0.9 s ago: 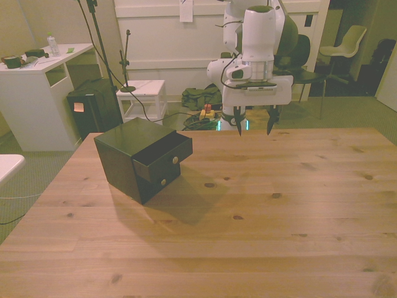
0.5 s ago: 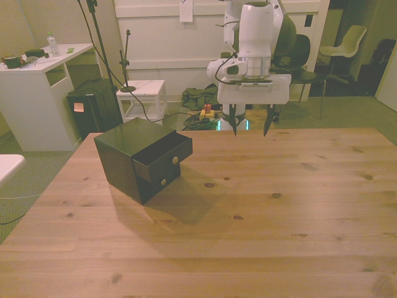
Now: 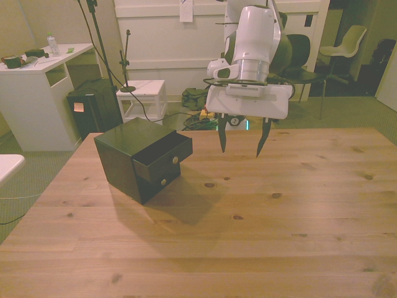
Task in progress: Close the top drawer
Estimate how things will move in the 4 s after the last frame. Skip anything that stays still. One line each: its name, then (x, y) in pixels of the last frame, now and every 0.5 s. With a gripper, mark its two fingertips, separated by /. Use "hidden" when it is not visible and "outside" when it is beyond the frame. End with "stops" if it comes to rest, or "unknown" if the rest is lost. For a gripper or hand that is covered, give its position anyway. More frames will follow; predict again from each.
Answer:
black top drawer with gold knob: (153, 153) (153, 153) (153, 153) (153, 153) (152, 152) (147, 149) (143, 147) (140, 145) (139, 145)
gripper: (221, 149)/(252, 154) (201, 150)/(229, 158) (198, 149)/(222, 157) (194, 150)/(205, 154) (186, 149)/(189, 150) (180, 146)/(180, 146) (181, 143)/(181, 143) stops

